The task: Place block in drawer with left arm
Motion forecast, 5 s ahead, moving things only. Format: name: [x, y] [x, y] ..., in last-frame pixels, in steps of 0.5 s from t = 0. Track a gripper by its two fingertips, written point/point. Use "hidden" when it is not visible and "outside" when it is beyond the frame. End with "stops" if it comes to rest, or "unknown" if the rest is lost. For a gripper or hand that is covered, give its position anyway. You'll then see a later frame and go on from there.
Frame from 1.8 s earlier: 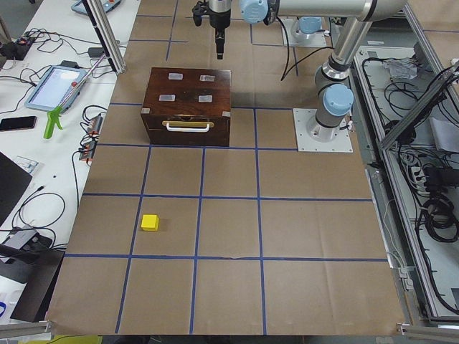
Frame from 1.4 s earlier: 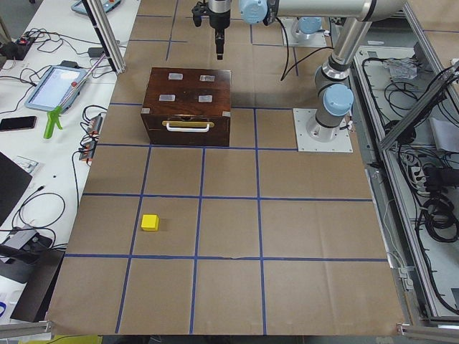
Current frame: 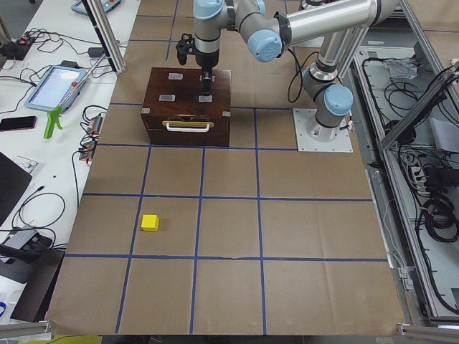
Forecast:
robot's left gripper: [207, 94]/[207, 77] [193, 121]/[194, 100] [182, 137]/[183, 115] [182, 141]/[183, 119] [182, 143]/[183, 122] [182, 147]/[184, 126] [181, 145]/[183, 125] [179, 147]/[182, 127] [179, 149]/[182, 128] [181, 153]/[183, 132] [183, 162]/[184, 141]

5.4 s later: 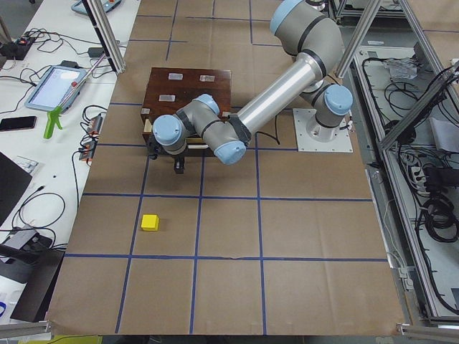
robot's left gripper: [182, 168]/[183, 146] [183, 174]/[184, 153] [183, 178]/[184, 157] [180, 178]/[181, 157] [168, 178]/[170, 157] [149, 193]/[152, 170] [140, 211]/[144, 188] [142, 224]/[146, 201] [147, 232]/[151, 210] [147, 233]/[151, 215] [144, 227]/[147, 214]

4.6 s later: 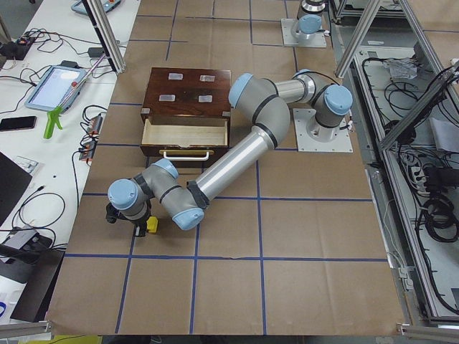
yellow block: [149, 224] [149, 213] [160, 186] [173, 156] [185, 128] [186, 128] [187, 131] [188, 135] stops
robot's left gripper: [146, 231]/[149, 216] [145, 221]/[148, 208] [160, 191]/[162, 177] [176, 162]/[177, 149] [183, 133]/[183, 121] [188, 131]/[189, 120] [185, 137]/[186, 126] [183, 138]/[184, 119] [184, 128]/[185, 110] [189, 101]/[188, 84] [199, 73]/[197, 58]

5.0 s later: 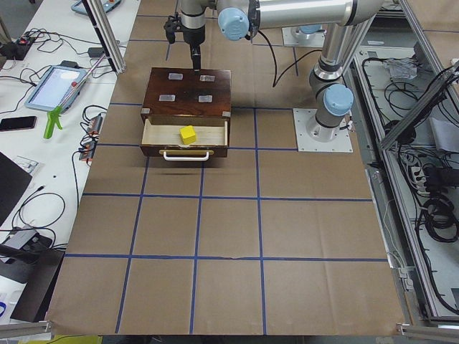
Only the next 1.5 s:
robot's left gripper: [197, 75]/[195, 60] [211, 58]/[210, 44] [215, 57]/[215, 43] [217, 60]/[217, 46]

